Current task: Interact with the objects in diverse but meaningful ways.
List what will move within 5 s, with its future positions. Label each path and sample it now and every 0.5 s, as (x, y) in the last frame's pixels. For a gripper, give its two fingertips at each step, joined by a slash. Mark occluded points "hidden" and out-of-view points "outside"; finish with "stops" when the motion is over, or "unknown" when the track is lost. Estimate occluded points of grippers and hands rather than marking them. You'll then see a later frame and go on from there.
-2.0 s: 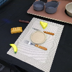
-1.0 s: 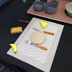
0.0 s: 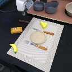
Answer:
brown sausage: (24, 21) (24, 21) (24, 21) (24, 21) (24, 21) (26, 17) (26, 16) (26, 19) (26, 24) (25, 29) (25, 35)
gripper: (25, 13)/(28, 8) (24, 18)/(28, 12) (25, 21)/(28, 16) (26, 23)/(28, 19) (27, 21)/(27, 20) (28, 18)/(29, 17) (28, 15)/(29, 14) (28, 17)/(29, 16) (27, 20)/(28, 19) (28, 29)/(29, 28) (28, 37)/(29, 36)

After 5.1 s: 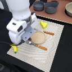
brown sausage: (25, 37) (25, 44) (27, 49) (28, 50) stops
gripper: (27, 39)/(29, 37) (27, 46)/(28, 45) (29, 51)/(30, 49) (28, 51)/(35, 46) (23, 47)/(34, 40) (17, 40)/(27, 34) (14, 35)/(23, 28) (15, 33)/(19, 25) (18, 30)/(19, 21) (21, 28)/(20, 20) (19, 28)/(18, 21)

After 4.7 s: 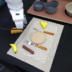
golden bread loaf: (17, 30) (17, 30) (17, 30) (17, 30) (17, 30) (17, 29) (21, 25) (28, 22) (34, 22) (39, 25) (41, 28)
gripper: (20, 28)/(19, 20) (19, 29)/(17, 21) (18, 31)/(17, 24) (18, 33)/(17, 26) (17, 32)/(17, 27) (18, 31)/(18, 27) (21, 24)/(20, 21) (28, 21)/(27, 17) (35, 23)/(34, 19) (42, 24)/(39, 21) (43, 28)/(41, 25)

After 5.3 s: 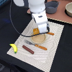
golden bread loaf: (40, 31) (41, 33) (39, 36) (39, 36) stops
gripper: (41, 31)/(39, 27) (42, 34)/(42, 30) (40, 37)/(40, 32) (40, 37)/(40, 32) (43, 36)/(42, 28) (47, 29)/(46, 21) (45, 25)/(51, 19) (46, 21)/(52, 16) (45, 22)/(51, 17) (43, 24)/(49, 19) (42, 26)/(47, 21)

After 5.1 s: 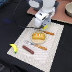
yellow cheese wedge: (44, 25) (44, 25) (46, 24) (48, 19) (43, 19) (37, 20) (31, 23) (25, 30) (25, 33) stops
gripper: (42, 26)/(47, 22) (42, 26)/(46, 24) (45, 25)/(48, 22) (48, 16)/(51, 14) (43, 12)/(46, 10) (37, 15)/(40, 13) (29, 24)/(33, 22) (23, 30)/(27, 29) (22, 31)/(29, 27) (19, 30)/(28, 26) (10, 36)/(21, 31)

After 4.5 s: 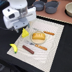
yellow banana: (14, 48) (14, 48) (14, 48) (14, 48) (14, 48) (14, 48) (14, 49) (18, 44) (27, 36) (36, 28) (42, 21)
gripper: (19, 30)/(28, 26) (10, 36)/(21, 31) (7, 43)/(15, 35) (8, 48)/(16, 39) (10, 50)/(17, 42) (9, 51)/(16, 43) (11, 49)/(13, 47) (14, 47)/(16, 45) (25, 36)/(26, 34) (35, 27)/(35, 25) (41, 20)/(42, 18)

